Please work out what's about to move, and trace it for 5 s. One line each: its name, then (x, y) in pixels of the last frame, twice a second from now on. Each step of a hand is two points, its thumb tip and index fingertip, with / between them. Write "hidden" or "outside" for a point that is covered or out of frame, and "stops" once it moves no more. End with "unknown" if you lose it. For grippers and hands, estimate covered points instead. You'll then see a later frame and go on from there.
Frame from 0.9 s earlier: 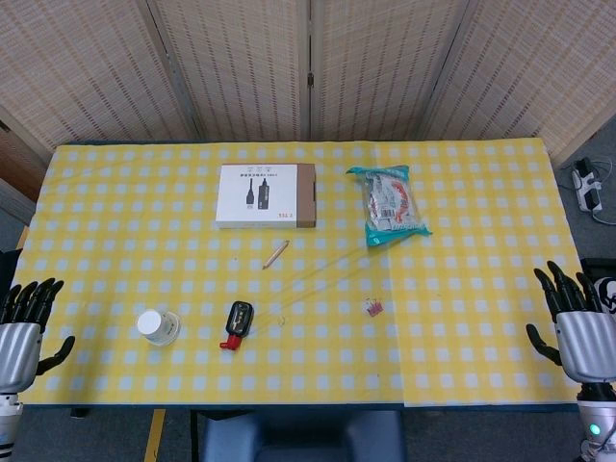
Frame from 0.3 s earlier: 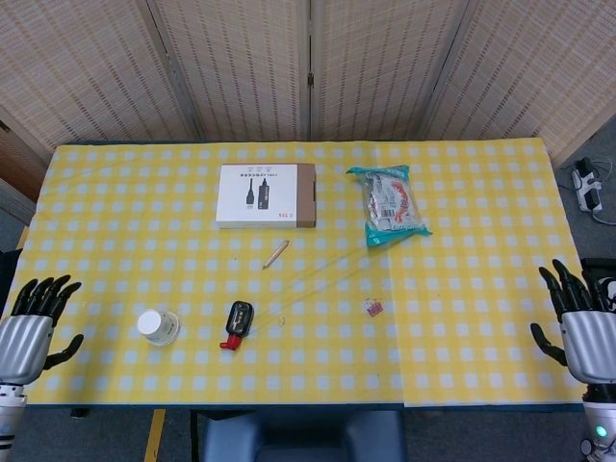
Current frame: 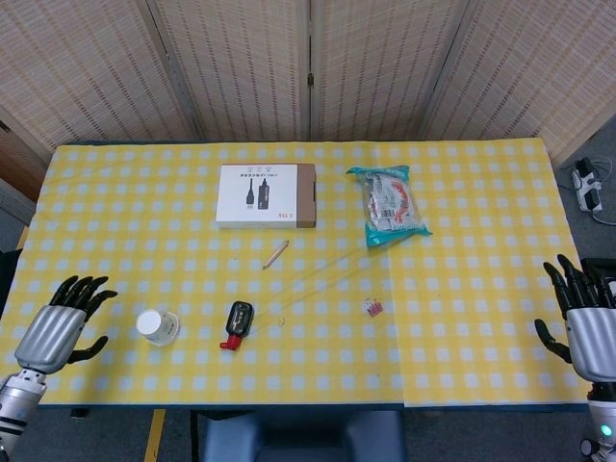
white paper cup: (158, 326) (158, 326) (158, 326) (158, 326) (159, 325) (157, 315) (147, 298) (115, 306) (125, 319) (130, 321) (130, 321)
left robot hand: (106, 338)/(116, 294) (135, 342)/(154, 296) (141, 344)/(161, 302) (144, 340)/(160, 306) (146, 336)/(160, 308) (144, 328)/(158, 299) (132, 314)/(146, 284) (103, 320)/(114, 291) (115, 332)/(126, 304) (121, 333)/(132, 303) (121, 330)/(133, 285)

